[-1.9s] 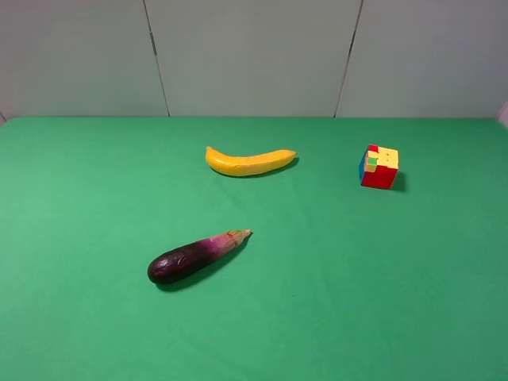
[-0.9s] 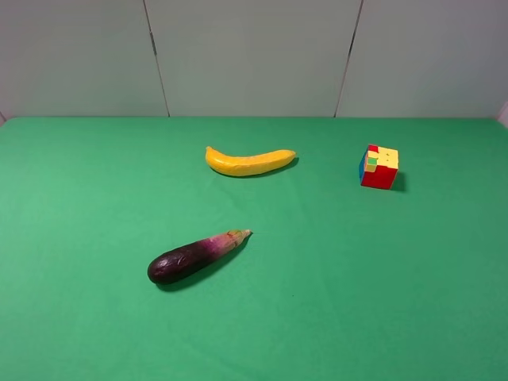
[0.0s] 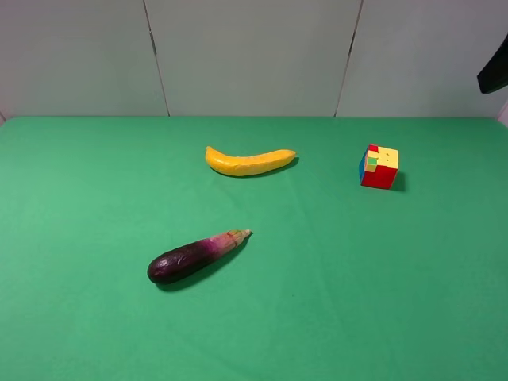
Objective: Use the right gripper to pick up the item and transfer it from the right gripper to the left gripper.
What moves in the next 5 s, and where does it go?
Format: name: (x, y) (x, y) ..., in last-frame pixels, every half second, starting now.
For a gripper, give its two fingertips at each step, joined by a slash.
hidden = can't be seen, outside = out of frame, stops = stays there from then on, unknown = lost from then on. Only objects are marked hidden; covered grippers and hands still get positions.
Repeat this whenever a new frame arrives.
multicolored puzzle cube: (379, 167) (379, 167) (379, 167) (379, 167) (379, 167) (379, 167) (380, 167) (382, 167) (386, 129) (375, 94) (354, 88)
right gripper: (483, 90)/(506, 95) (428, 102)/(482, 105) (381, 118)/(441, 116) (359, 143)/(413, 139) (358, 159)/(410, 157) (356, 166)/(406, 166) (360, 170)/(401, 166) (364, 170)/(399, 164) (367, 130)/(405, 124) (355, 96)/(395, 89) (332, 92)/(372, 80)

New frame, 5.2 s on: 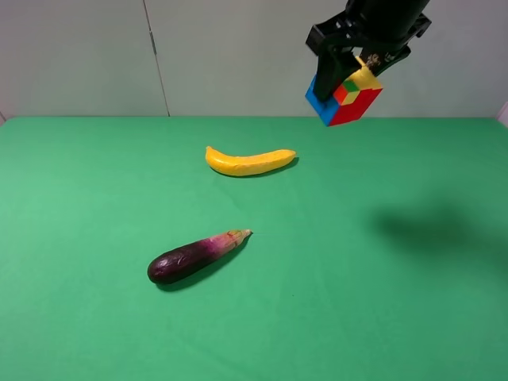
multicolored puzzle cube: (344, 92) (325, 135) (306, 155) (303, 162) (291, 153) (268, 141) (252, 128) (244, 113) (242, 117) (240, 121) (240, 128)
right gripper: (321, 97)/(361, 82) (303, 140)/(342, 121) (288, 166)/(323, 137) (295, 186)/(309, 139) (282, 178)/(297, 130) (256, 161)/(278, 121) (235, 142)/(264, 114) (219, 118)/(263, 107) (213, 115)/(265, 112) (212, 122)/(264, 117) (214, 130)/(265, 122)
left gripper: outside outside outside outside outside outside (57, 215)/(17, 135) (122, 211)/(88, 121) (191, 211)/(160, 120) (235, 196)/(201, 108) (255, 171)/(217, 83)

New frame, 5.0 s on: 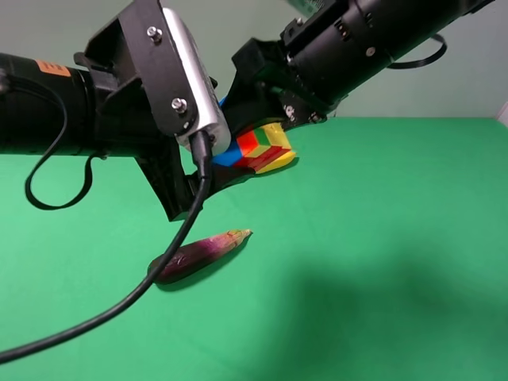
multicolored puzzle cube: (240, 128) (232, 133) (232, 133) (231, 127) stops
right gripper: (214, 130)/(265, 122) (205, 135)/(257, 127) (206, 136)/(257, 128) (205, 129)/(256, 122) (203, 130)/(259, 125) (198, 133)/(270, 136) (211, 122)/(267, 127) (235, 126)/(289, 126) (267, 107)/(317, 111) (292, 96)/(341, 97) (344, 88)/(394, 79)
left gripper: (255, 171)/(217, 83) (264, 184)/(230, 96) (263, 180)/(230, 101) (260, 169)/(226, 99) stops

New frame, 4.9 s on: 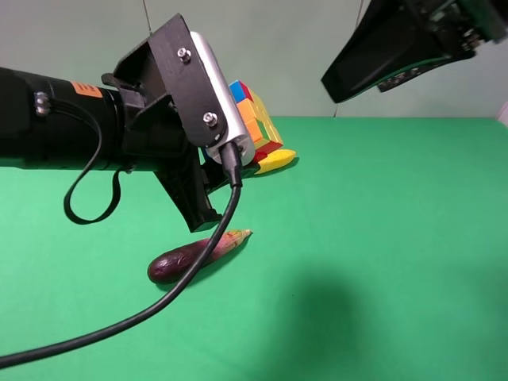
multicolored puzzle cube: (233, 125) (233, 125) (233, 125) (233, 128) (234, 141) (234, 144) (234, 144) (234, 142) (229, 128) (180, 87) (118, 94)
right gripper: (329, 91)/(378, 83) (405, 73)/(460, 64) outside outside outside outside outside outside outside outside outside
left gripper: (260, 166)/(225, 96) (260, 166)/(225, 96) (260, 166)/(225, 96) (260, 169)/(225, 98) (260, 183)/(228, 111) (260, 186)/(228, 114) (260, 186)/(228, 114) (260, 184)/(227, 113) (257, 172)/(222, 99) (208, 133)/(177, 64) (147, 134)/(121, 73)

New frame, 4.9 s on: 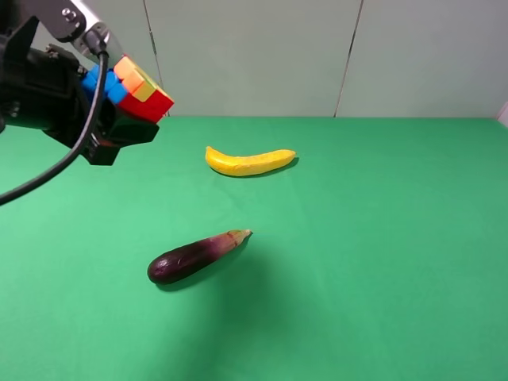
multicolored puzzle cube: (127, 93) (72, 97) (71, 137) (94, 160) (106, 167) (110, 172) (115, 180) (118, 189) stops
left gripper: (156, 133)/(129, 72) (102, 135)/(76, 78) (93, 170)/(77, 123) (109, 186)/(99, 147) (120, 191)/(110, 154) (124, 195)/(114, 160) (127, 195)/(114, 158) (133, 196)/(109, 155) (130, 196)/(102, 153) (102, 154)/(68, 111) (50, 130)/(19, 87)

